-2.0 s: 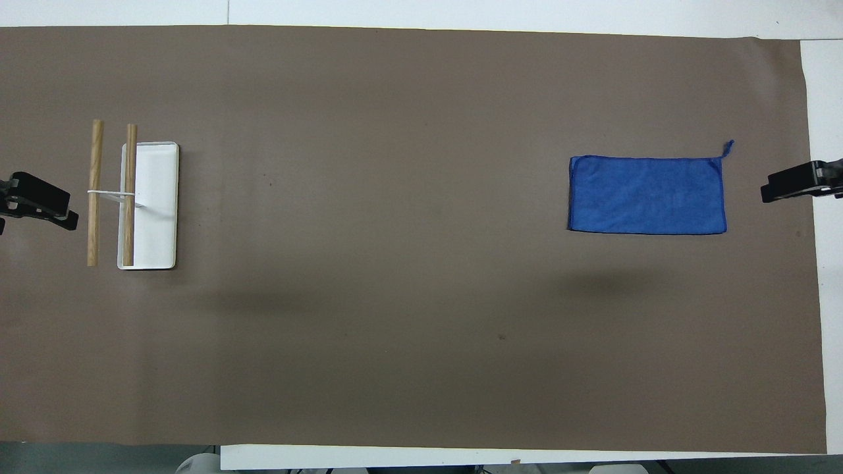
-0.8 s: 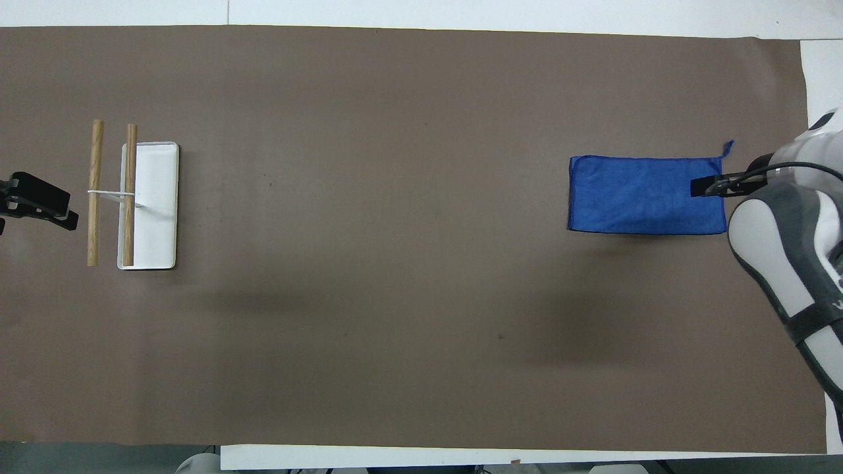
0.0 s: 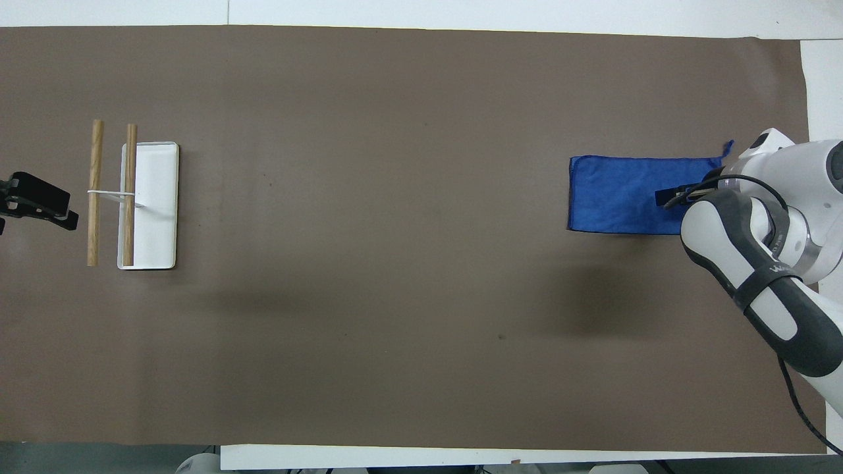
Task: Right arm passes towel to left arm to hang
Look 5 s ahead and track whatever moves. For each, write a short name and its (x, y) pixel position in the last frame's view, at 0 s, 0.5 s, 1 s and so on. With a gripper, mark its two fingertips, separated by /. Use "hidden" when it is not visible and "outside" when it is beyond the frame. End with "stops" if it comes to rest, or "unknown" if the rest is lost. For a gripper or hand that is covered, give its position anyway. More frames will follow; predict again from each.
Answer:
blue towel: (647, 195) (647, 195) (646, 195) (629, 198) (555, 204) (404, 213) (282, 195) (224, 185) stops
robot's left gripper: (68, 222)/outside (68, 222)/outside (68, 222)/outside (68, 222)/outside (68, 222)/outside (68, 221)/outside (136, 187)/(91, 235) (165, 156)/(158, 222) (189, 146)/(191, 213) (207, 168)/(207, 206) (213, 185)/(213, 187)
robot's right gripper: (699, 194)/(657, 199) (692, 192)/(655, 198) (678, 193)/(663, 195) (657, 197)/(654, 197) (573, 191)/(570, 189) (425, 192)/(423, 189) (301, 172)/(300, 168) (252, 164)/(251, 159) (246, 169)/(246, 164) stops

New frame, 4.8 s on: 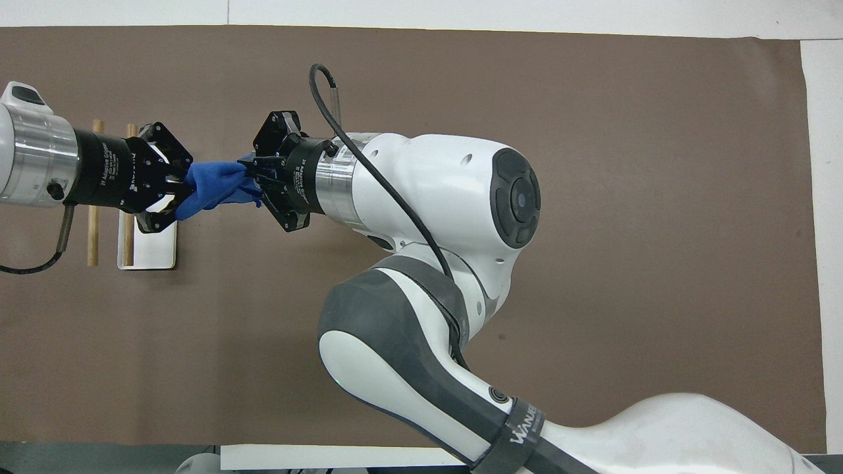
blue towel: (219, 186) (219, 186) (230, 183) (229, 167) (190, 168) (154, 167) (154, 160) (139, 161) (124, 166) (106, 169) (82, 166)
robot's left gripper: (213, 186)/(213, 188) (212, 183)/(212, 185) (212, 182)/(212, 183) (200, 159)/(200, 161) (160, 146)/(160, 148) (122, 144)/(122, 145) (118, 142)/(118, 143) (97, 142)/(97, 143) (76, 139)/(75, 140) (44, 143)/(44, 144) (15, 136)/(15, 137)
robot's right gripper: (247, 168)/(246, 164) (247, 168)/(246, 164) (252, 174)/(249, 153) (338, 188)/(300, 133) (522, 172)/(465, 154) (760, 176)/(693, 167) (834, 175)/(764, 174) (785, 177)/(716, 171) stops

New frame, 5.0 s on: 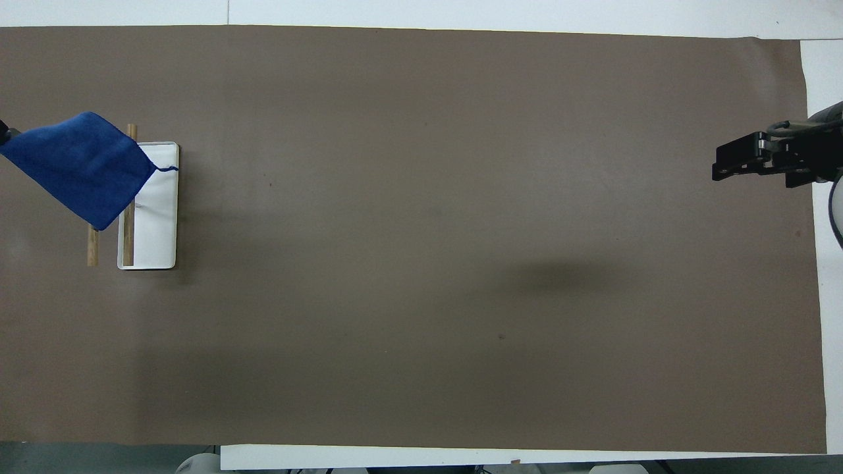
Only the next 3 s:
blue towel: (82, 166) (80, 170) (95, 179) (113, 186) (123, 190) stops
robot's left gripper: (15, 136)/(15, 137) (8, 138)/(8, 139) (24, 153)/(23, 154) (31, 181)/(30, 187) outside outside (34, 198)/outside
robot's right gripper: (787, 180)/(718, 173) (787, 182)/(717, 175) (787, 183)/(717, 176) (787, 183)/(718, 176) (788, 183)/(719, 176) (790, 183)/(721, 176) (806, 184)/(737, 177)

